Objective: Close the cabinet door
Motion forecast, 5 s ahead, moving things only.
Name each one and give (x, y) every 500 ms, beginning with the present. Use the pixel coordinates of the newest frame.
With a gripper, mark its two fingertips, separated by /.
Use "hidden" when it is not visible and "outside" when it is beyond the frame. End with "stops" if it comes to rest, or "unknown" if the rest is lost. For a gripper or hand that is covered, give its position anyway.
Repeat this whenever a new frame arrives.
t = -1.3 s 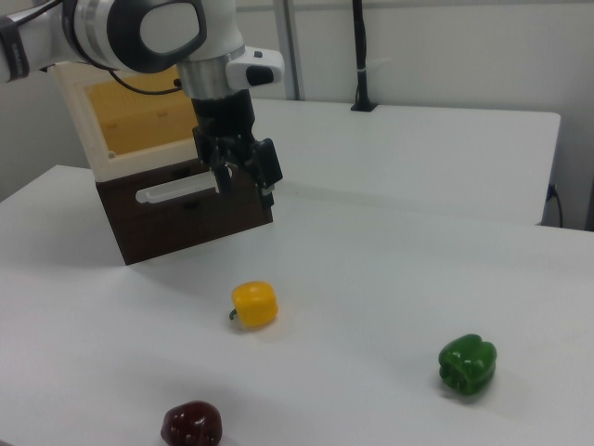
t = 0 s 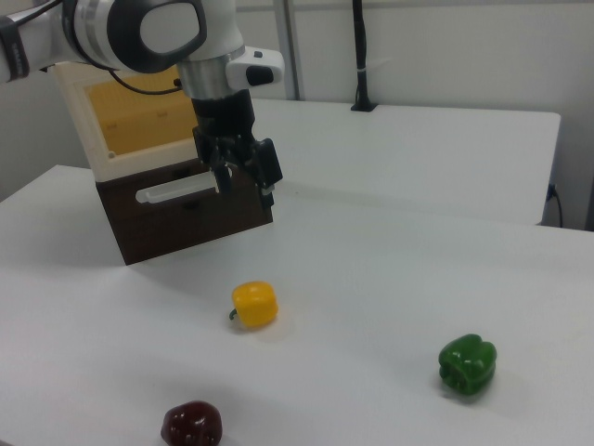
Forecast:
cream cabinet door with orange handle: (219, 120) (219, 120) (219, 120) (219, 120) (219, 120) (219, 120) (219, 120) (219, 120) (219, 120) (219, 120) (205, 119)
gripper: (267, 207)/(229, 192) (267, 207)/(229, 192) (267, 207)/(229, 192) (267, 207)/(229, 192) (267, 207)/(229, 192) (267, 207)/(229, 193) (255, 217)/(227, 207) (236, 210)/(235, 210) (254, 187)/(254, 187) (287, 183)/(286, 182) (274, 167)/(274, 166)

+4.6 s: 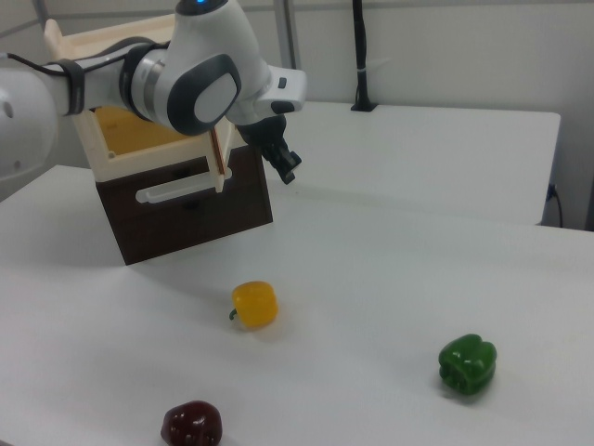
cream cabinet door with orange handle: (219, 120) (201, 118) (182, 117) (169, 114) (165, 110) stops
gripper: (291, 180)/(290, 180) (265, 164)/(265, 164) (216, 157)/(214, 156) (163, 152)/(161, 150) (135, 145)/(131, 143) (138, 133)/(134, 131) (141, 137)/(137, 134) (173, 180)/(169, 178) (221, 206)/(207, 198) (243, 215)/(207, 198) (241, 220)/(203, 203)

